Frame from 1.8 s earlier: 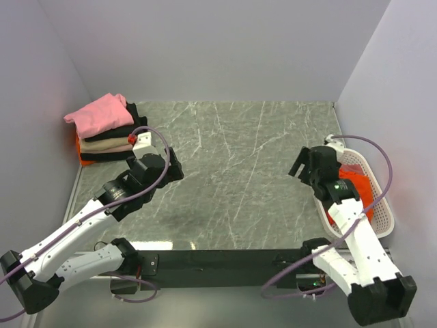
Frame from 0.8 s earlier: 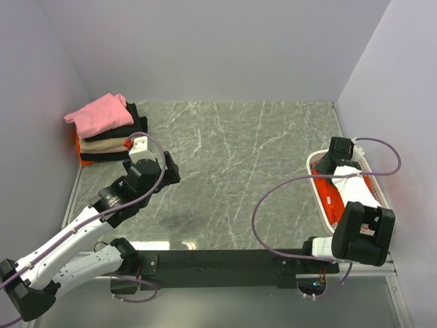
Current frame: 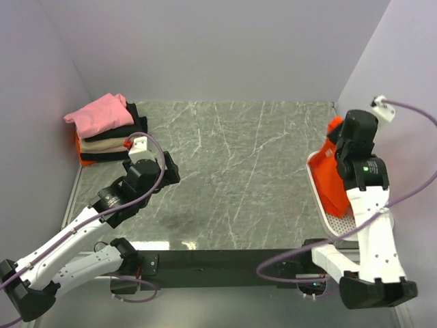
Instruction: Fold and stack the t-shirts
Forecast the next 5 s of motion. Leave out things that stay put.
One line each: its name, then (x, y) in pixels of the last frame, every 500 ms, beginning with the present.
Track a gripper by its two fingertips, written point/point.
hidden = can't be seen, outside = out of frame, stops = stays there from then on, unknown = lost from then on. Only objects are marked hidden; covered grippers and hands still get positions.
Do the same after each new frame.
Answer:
orange t-shirt: (333, 172) (271, 140) (250, 158) (246, 178) (246, 178) (246, 178) (246, 178) (244, 178) (235, 169) (235, 179) (240, 192)
robot's left gripper: (151, 172)/(175, 167) (150, 172)/(174, 167) (154, 175)/(178, 170) (166, 174)/(189, 171) (157, 175)/(181, 170) (154, 177)/(177, 171) (154, 178)/(178, 172) (154, 177)/(177, 172) (149, 175)/(173, 169) (152, 175)/(175, 169) (155, 181)/(177, 174)
robot's right gripper: (340, 127)/(340, 127) (285, 76)/(285, 76) (268, 144)/(281, 146) (231, 169)/(243, 168) (210, 174)/(221, 173) (205, 167)/(214, 165) (209, 168)/(217, 166) (207, 170)/(207, 170) (212, 131)/(212, 131) (283, 142)/(283, 142) (240, 183)/(253, 179)

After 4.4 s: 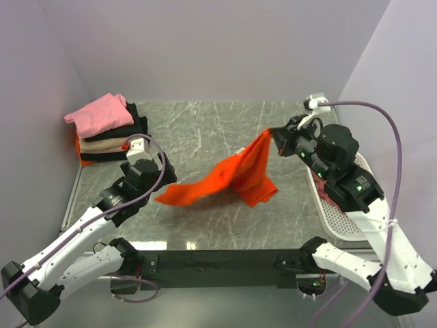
orange t-shirt: (234, 176) (239, 188) (241, 193) (242, 193) (245, 190) (256, 183) (270, 175) (274, 176) (277, 177) (275, 174) (269, 167)
robot's left gripper: (149, 174)/(172, 167) (157, 178)/(180, 172) (150, 185)/(171, 176) (151, 184)/(172, 175) (151, 183)/(172, 174) (152, 181)/(173, 172) (186, 178)/(207, 176) (217, 170)/(238, 174) (228, 167)/(244, 173) (235, 166)/(235, 166) (222, 152)/(222, 152)
robot's right gripper: (268, 129)/(268, 129) (261, 174)/(277, 173) (201, 226)/(212, 218) (195, 238)/(205, 228) (200, 226)/(200, 226) (262, 149)/(262, 149) (309, 143)/(309, 143) (314, 146)/(314, 146) (316, 146)/(316, 146) (316, 149)/(316, 149) (317, 136)/(317, 136)

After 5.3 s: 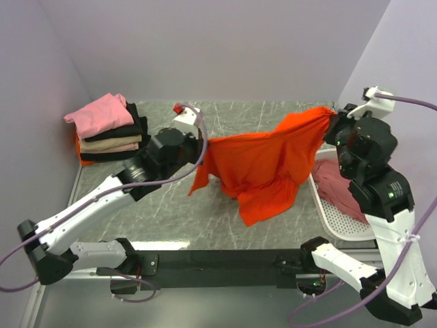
orange t-shirt: (265, 161) (267, 180) (268, 184) (268, 184) (268, 184) (267, 184) (265, 184) (259, 180) (245, 163) (244, 160) (252, 181)
robot's left gripper: (207, 144)/(207, 144) (193, 175)/(208, 179) (188, 187)/(203, 189) (187, 193)/(199, 195) (191, 194)/(193, 194) (187, 196)/(192, 196) (187, 197)/(187, 197) (180, 185)/(180, 185) (156, 143)/(156, 143) (101, 107)/(101, 107) (126, 100)/(126, 100)
robot's right gripper: (332, 115)/(332, 115) (310, 130)/(310, 130) (303, 133)/(303, 133) (302, 135)/(302, 135) (302, 135)/(302, 135) (301, 135)/(301, 135) (300, 136)/(300, 136) (302, 136)/(302, 136) (325, 124)/(325, 124) (379, 102)/(379, 102) (364, 100)/(364, 100)

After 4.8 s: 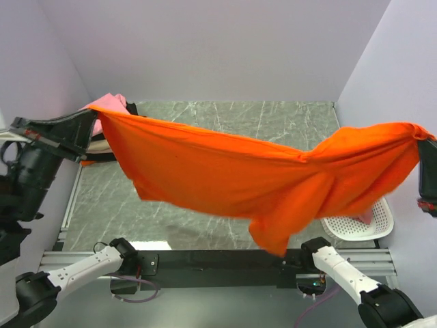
orange t-shirt: (258, 172) (243, 179) (237, 125) (244, 126) (240, 166) (228, 190) (226, 185) (224, 182) (221, 182) (212, 182) (210, 184)
robot's left gripper: (96, 110)/(96, 110) (161, 99)/(161, 99) (148, 73)/(148, 73) (126, 93)/(126, 93) (119, 98)/(119, 98) (161, 136)/(163, 135) (148, 128)/(168, 120) (181, 162)/(199, 157) (171, 164)/(187, 155) (162, 163)/(178, 154) (161, 159)/(178, 151)
robot's right gripper: (411, 121)/(411, 121) (286, 78)/(286, 78) (303, 47)/(303, 47) (346, 82)/(346, 82) (393, 76)/(393, 76) (271, 91)/(271, 91) (255, 113)/(275, 110) (257, 146)/(274, 146) (242, 166)/(258, 167) (222, 175)/(237, 174) (221, 175)/(238, 174)

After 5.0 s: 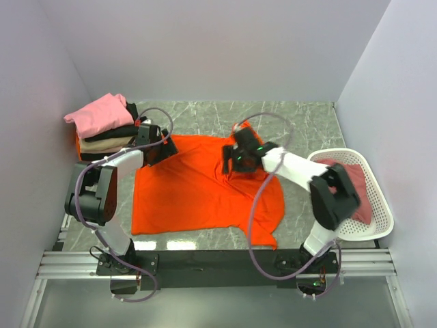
orange t-shirt: (210, 184) (210, 184) (210, 184) (210, 183) (213, 180) (213, 180) (214, 179) (223, 167) (225, 158) stops
robot's left gripper: (161, 159)/(178, 150) (163, 158)/(179, 150) (163, 158)/(179, 150) (166, 159)/(182, 151) (179, 153)/(195, 147) (175, 156)/(192, 149) (184, 155)/(200, 149) (196, 141)/(212, 135) (203, 128)/(219, 123) (170, 143)/(190, 135) (145, 189)/(160, 178)
robot's right gripper: (224, 172)/(241, 171) (258, 154)/(274, 158) (260, 163)/(270, 165) (267, 151)/(267, 151) (269, 139)/(278, 140) (264, 145)/(276, 147) (253, 155)/(262, 157) (263, 146)/(272, 150) (266, 133)/(274, 137) (272, 134)/(281, 137) (264, 165)/(274, 167)

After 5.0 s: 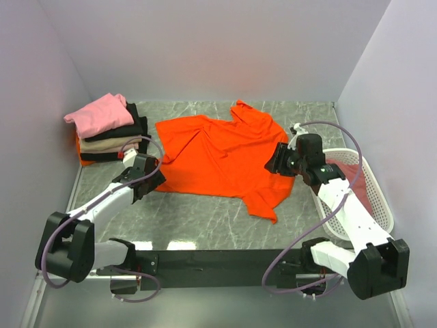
robot's left gripper: (145, 189)/(160, 178) (146, 189)/(155, 181) (145, 187)/(149, 184) (145, 185)/(145, 185) (145, 183)/(145, 183) (146, 183)/(146, 183) stops
robot's right gripper: (265, 166)/(274, 167) (266, 176)/(276, 178) (269, 183)/(279, 185) (269, 206)/(278, 209) (265, 217)/(270, 219) (246, 217)/(252, 217) (248, 218)/(260, 219) (249, 225)/(260, 225) (253, 225)/(256, 224) (268, 215)/(268, 215) (286, 210)/(286, 210)

